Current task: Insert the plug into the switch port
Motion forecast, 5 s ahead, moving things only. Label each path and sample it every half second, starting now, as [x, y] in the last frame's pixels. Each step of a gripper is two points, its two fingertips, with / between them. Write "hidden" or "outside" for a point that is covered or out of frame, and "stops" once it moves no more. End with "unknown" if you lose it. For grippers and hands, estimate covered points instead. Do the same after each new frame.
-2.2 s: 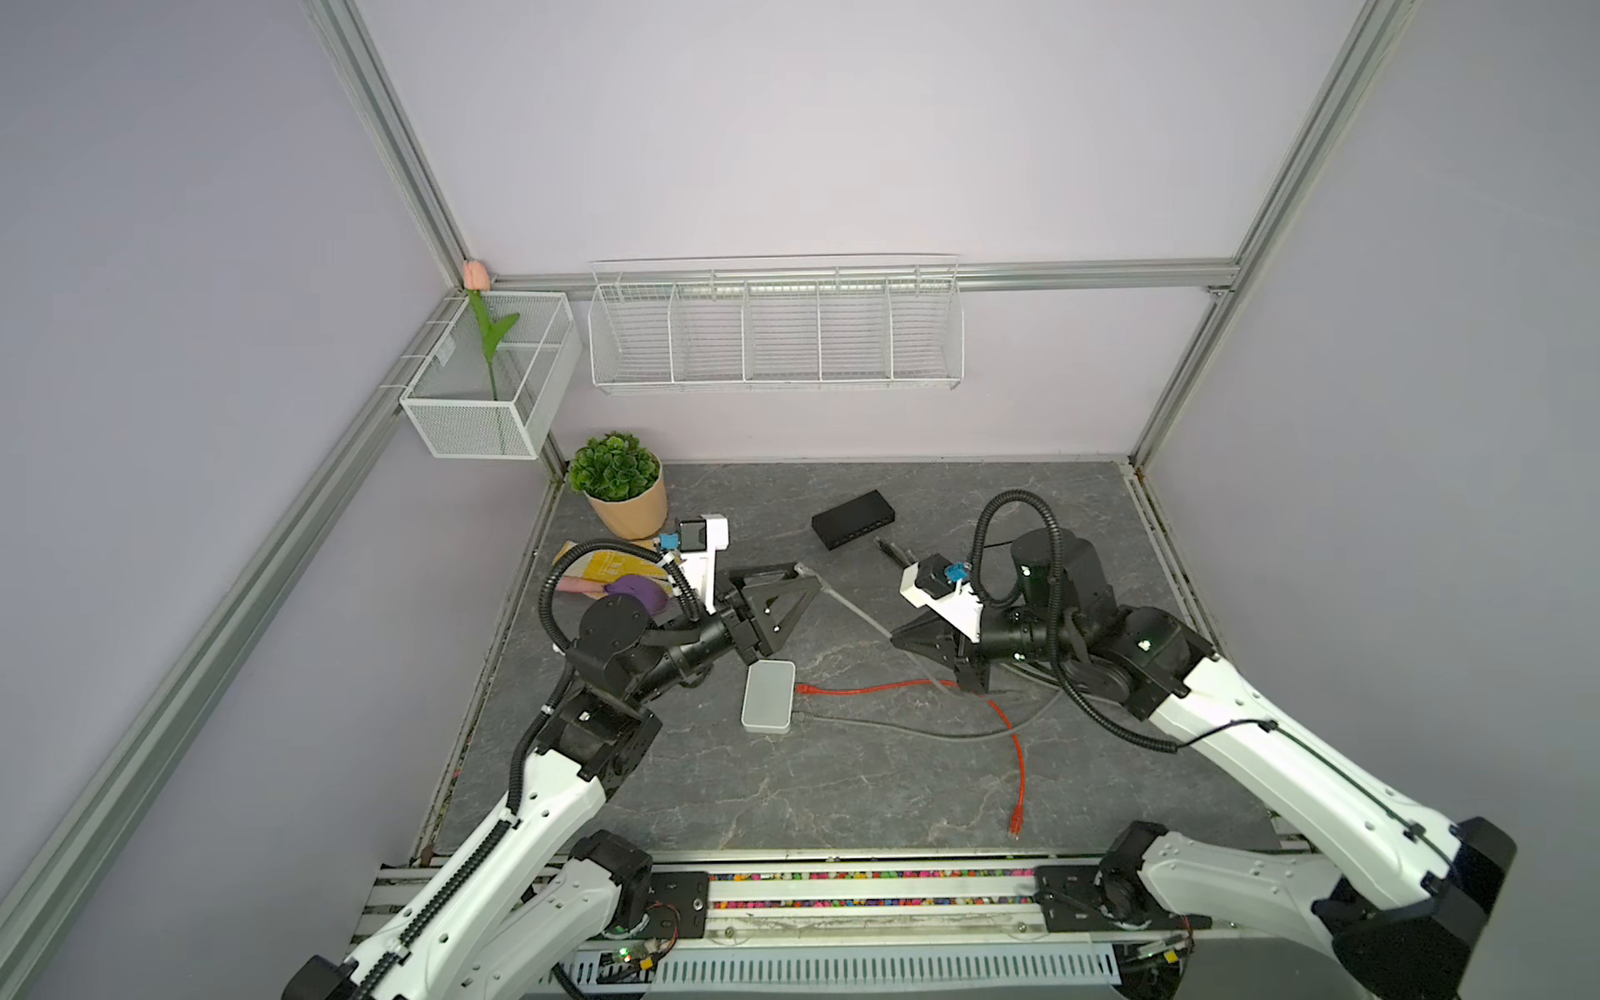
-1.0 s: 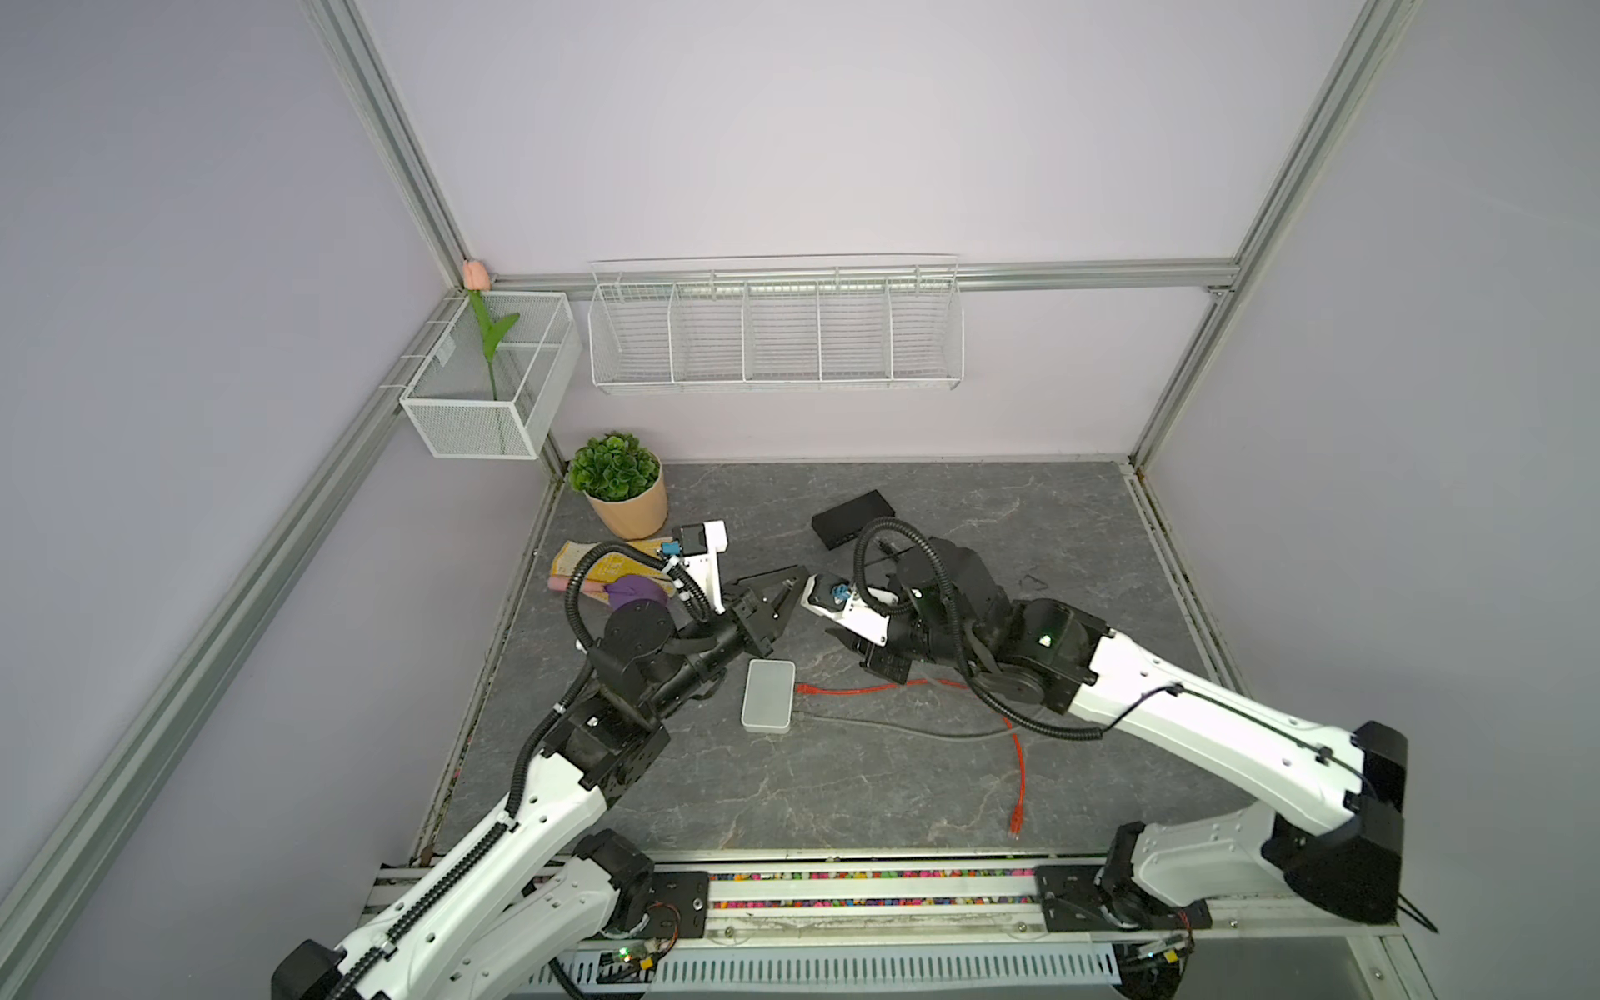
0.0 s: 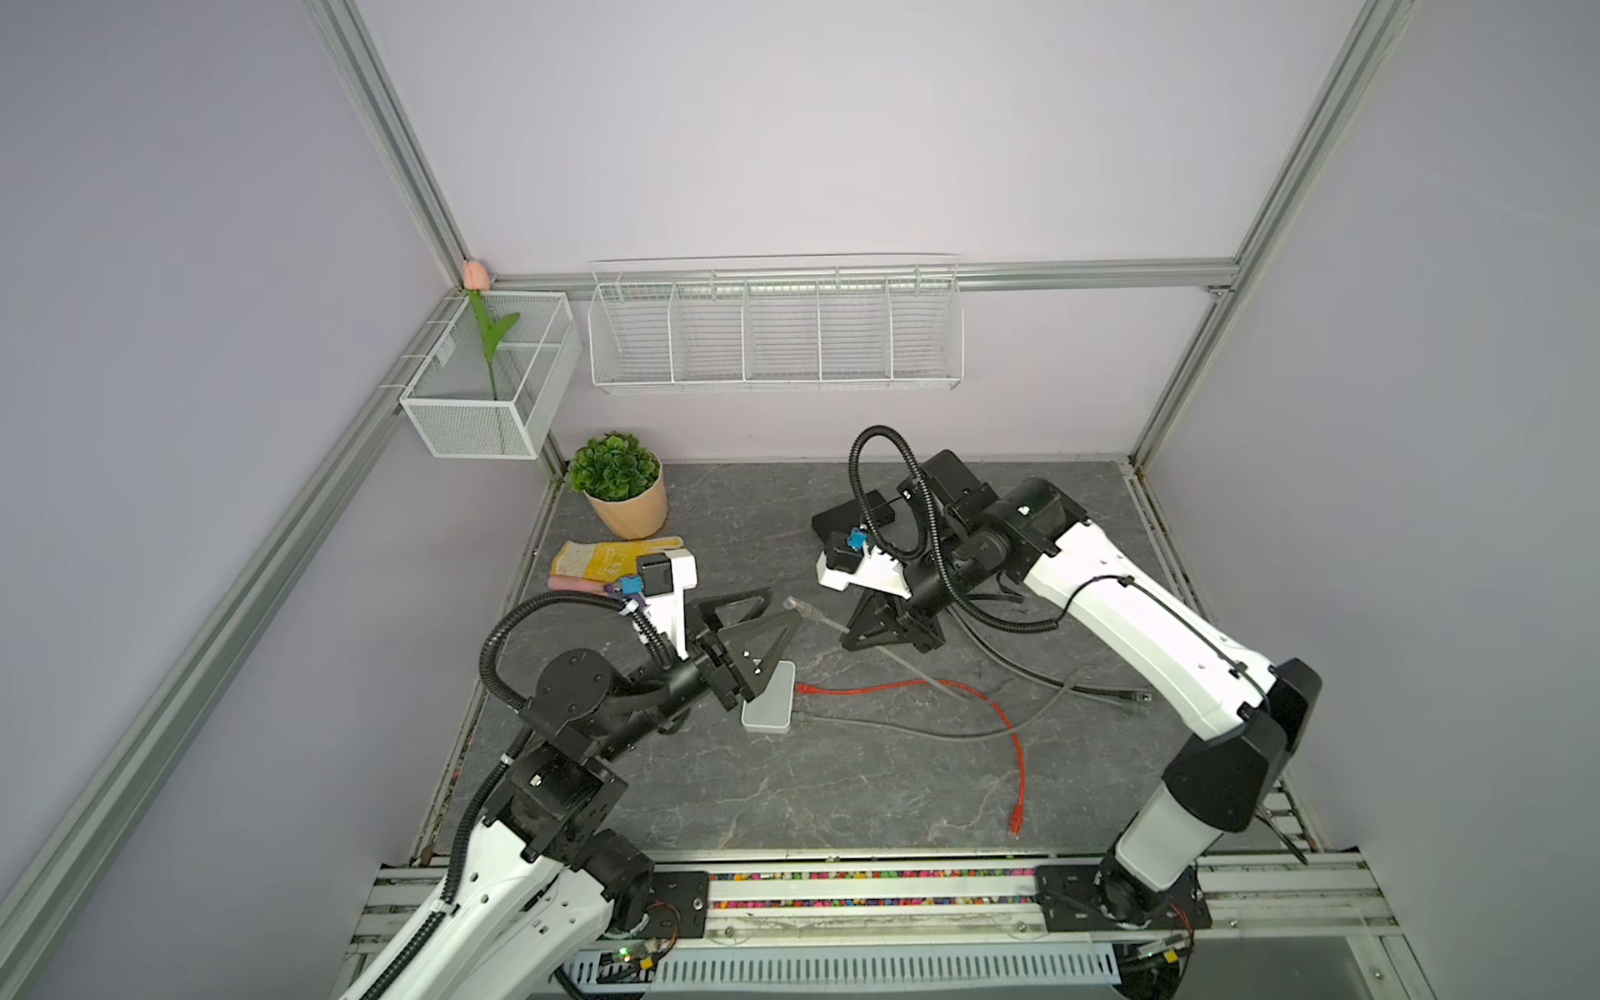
robot's left gripper: [770, 592]/[797, 612] [782, 599]/[801, 614] [799, 607]/[801, 608] [785, 602]/[788, 603] [765, 600]/[767, 600] [762, 603]/[765, 603] [760, 604]/[762, 604] [758, 605]/[762, 604] [721, 609]/[756, 599] [717, 663]/[748, 648] [729, 673]/[758, 659]
robot's right gripper: [848, 647]/[848, 644] [851, 659]/[850, 656] [846, 662]/[843, 652] [855, 638]/[861, 608] [821, 621]/[828, 600] [798, 623]/[803, 603] [793, 633]/[797, 615] [794, 625]/[795, 622] [823, 630]/[824, 627] [846, 671]/[846, 668] [851, 649]/[852, 646]

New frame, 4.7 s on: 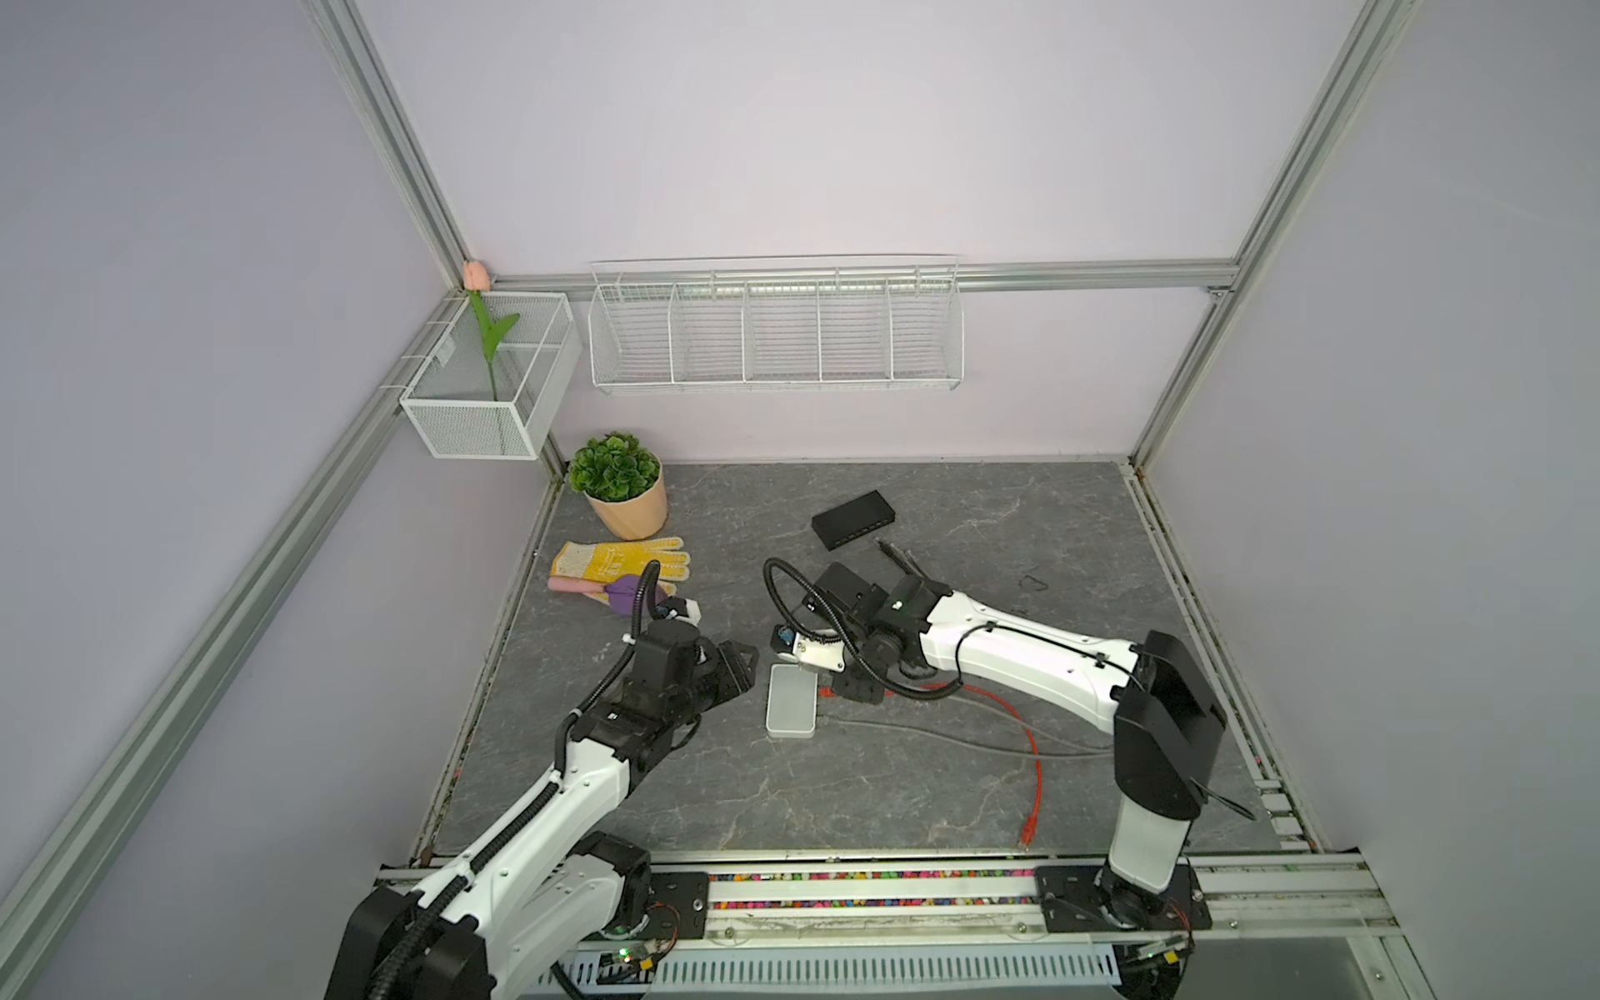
gray ethernet cable: [920, 672] [935, 640] [1015, 615] [1009, 645] [1002, 677] [987, 707] [973, 730] stops
robot's left gripper: [725, 667]/[755, 652] [728, 675]/[758, 661] [728, 673]/[756, 660] [728, 672]/[756, 661] [728, 671]/[756, 660] [737, 691]/[766, 680] [755, 692]/[782, 682] [767, 686]/[788, 679] stops
robot's right gripper: [845, 674]/[846, 672] [862, 617]/[863, 615] [944, 528]/[945, 525] [953, 531]/[954, 528] [973, 629]/[973, 626] [921, 667]/[921, 664] [875, 710]/[875, 708] [862, 720]/[862, 717] stops

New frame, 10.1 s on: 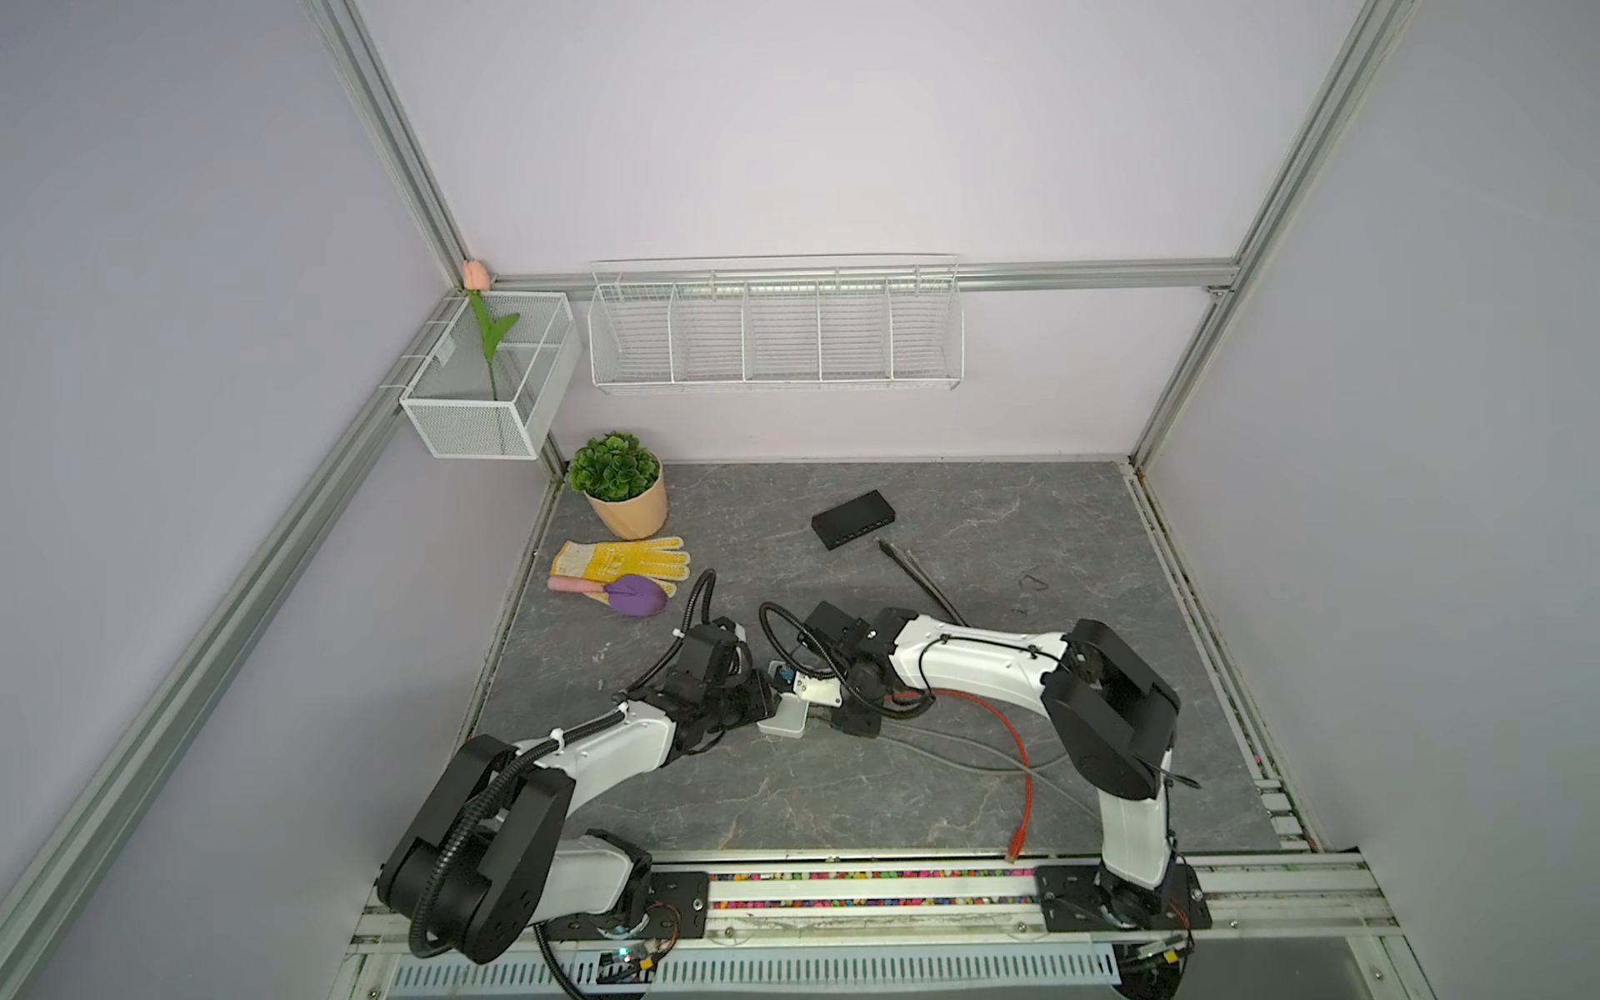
white network switch: [785, 700] [785, 700] [785, 700] [785, 700] [783, 700] [779, 700] [771, 699] [754, 695] [740, 692] stops
red ethernet cable: [975, 700] [975, 700] [975, 700] [975, 700] [974, 700] [971, 700] [962, 696] [943, 687] [928, 680] stops
gray ethernet cable: [955, 762] [955, 762] [955, 762] [955, 762] [954, 762] [951, 762] [944, 759] [929, 751] [917, 745] stops
robot's left gripper: [762, 700]/[782, 693] [762, 700]/[783, 693] [764, 700]/[784, 693] [764, 698]/[785, 692] [762, 700]/[783, 695] [756, 703]/[777, 697] [752, 704]/[773, 698] [709, 688]/[731, 679] [744, 682]/[766, 676] [820, 698]/[841, 698] [795, 690]/[815, 686]
robot's right gripper: [847, 718]/[847, 716] [846, 720]/[846, 717] [844, 723]/[844, 720] [843, 723]/[843, 721] [840, 721]/[841, 719] [832, 721]/[832, 719] [829, 721]/[829, 719] [788, 683]/[792, 670] [861, 699]/[869, 683] [951, 724]/[982, 701] [943, 748]/[962, 732]

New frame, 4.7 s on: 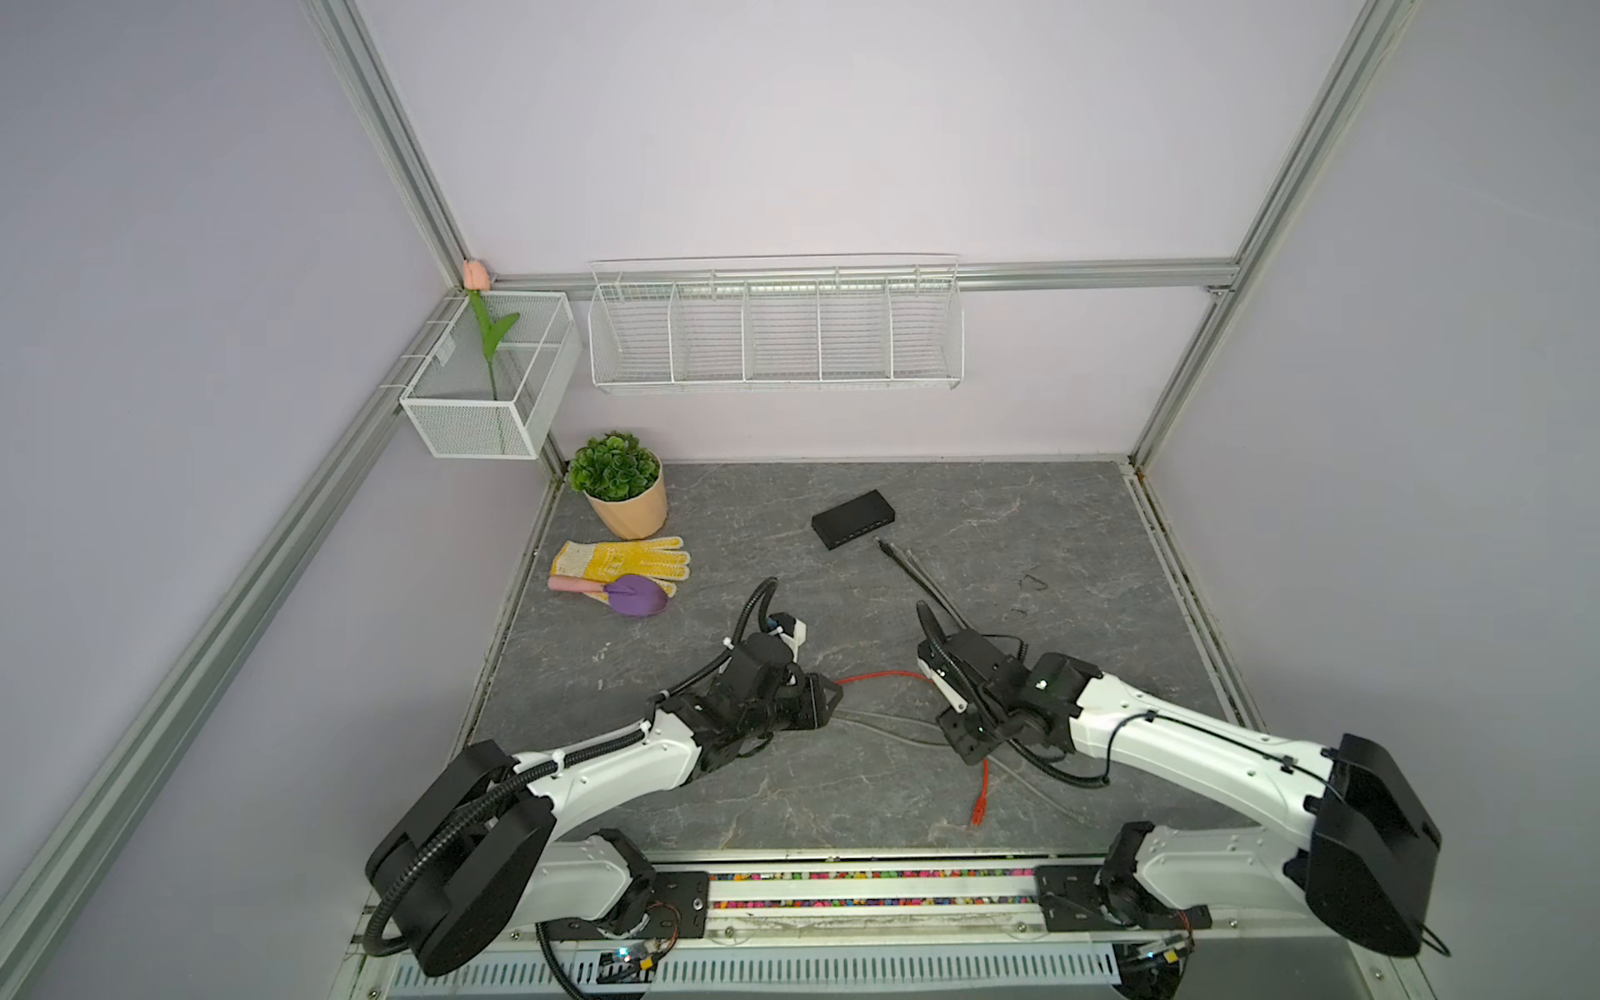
black network switch: [852, 520] [852, 520] [852, 520] [852, 520] [852, 520] [852, 520] [848, 523] [841, 529] [832, 562] [822, 600] [818, 616]
robot's left gripper: [819, 694]/[840, 692] [784, 689]/[804, 684] [748, 678]/[767, 670] [721, 657]/[742, 647] [764, 549]/[792, 541] [792, 523]/[819, 515] [805, 507]/[830, 500] [810, 523]/[834, 515] [800, 574]/[822, 566] [800, 619]/[822, 611] [791, 625]/[813, 618]
robot's right gripper: [949, 734]/[972, 714] [937, 748]/[951, 736] [890, 726]/[894, 723] [873, 695]/[890, 677] [906, 558]/[930, 550] [898, 503]/[917, 507] [874, 481]/[893, 491] [856, 494]/[872, 502] [838, 526]/[848, 530] [820, 555]/[830, 559] [812, 567]/[823, 569]

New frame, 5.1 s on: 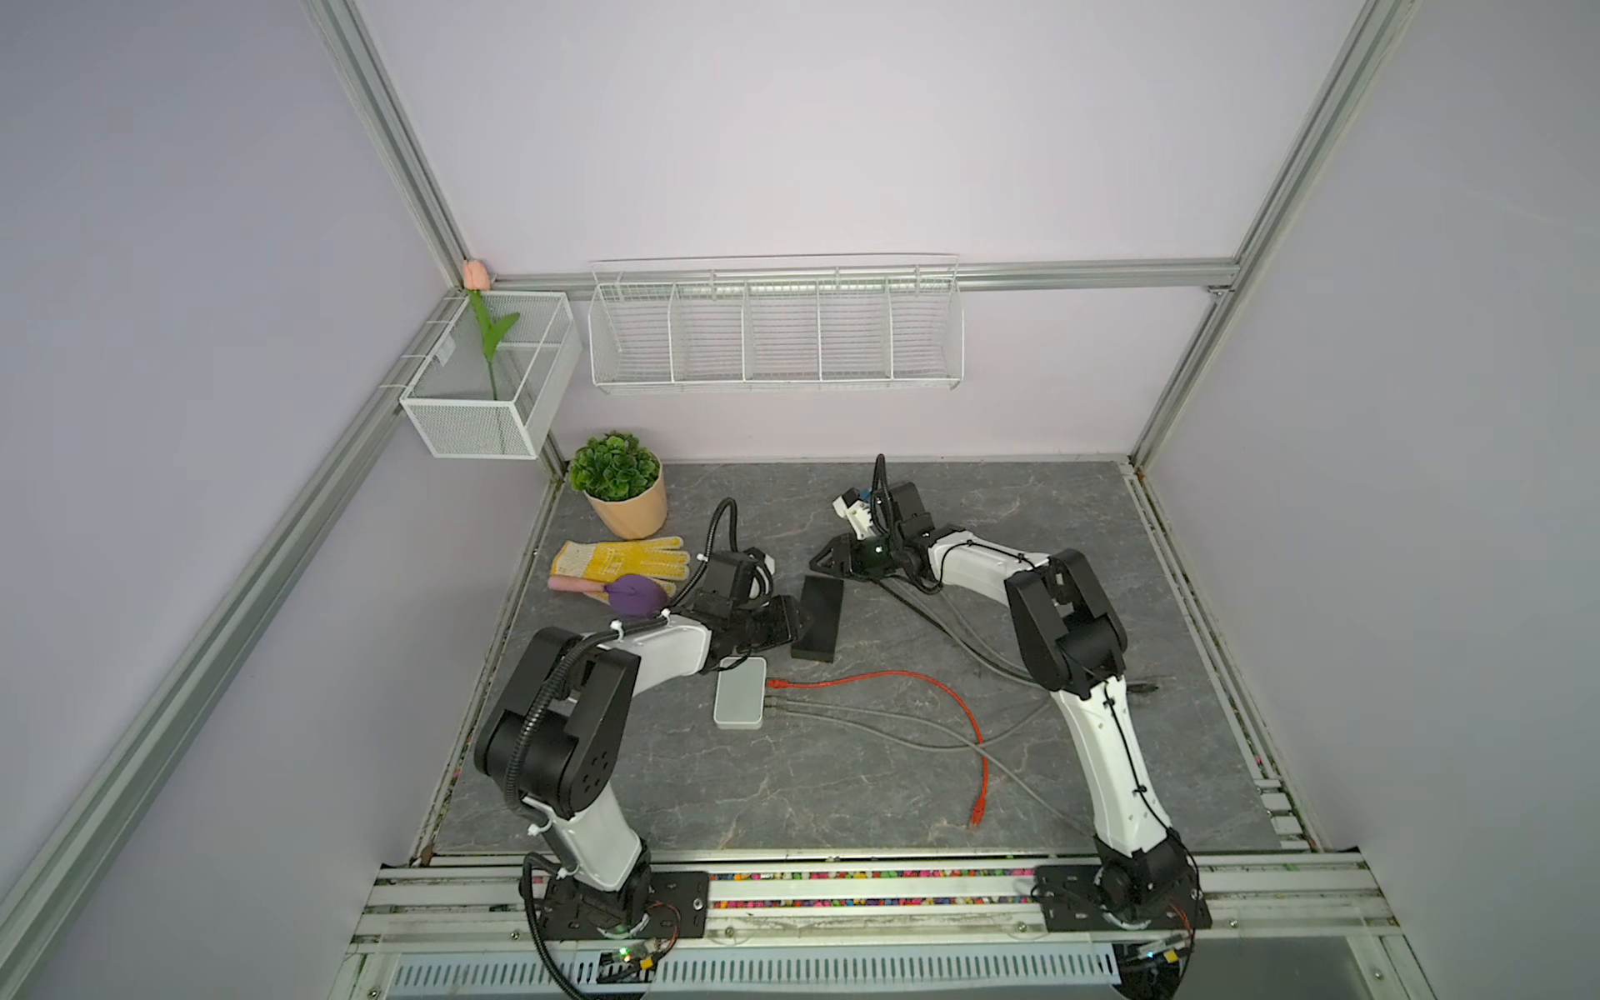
robot's left gripper: [790, 627]/[813, 620] [778, 595]/[804, 589] [750, 626]/[778, 628] [747, 668]/[772, 671] [746, 672]/[768, 676] [756, 666]/[779, 666] [778, 651]/[802, 652] [787, 635]/[813, 639] stops
robot's right gripper: [810, 565]/[822, 568] [828, 510]/[848, 507] [916, 569]/[942, 558] [942, 612]/[963, 603] [938, 627]/[953, 621] [933, 624]/[946, 618] [942, 622]/[946, 620] [929, 621]/[935, 619] stops

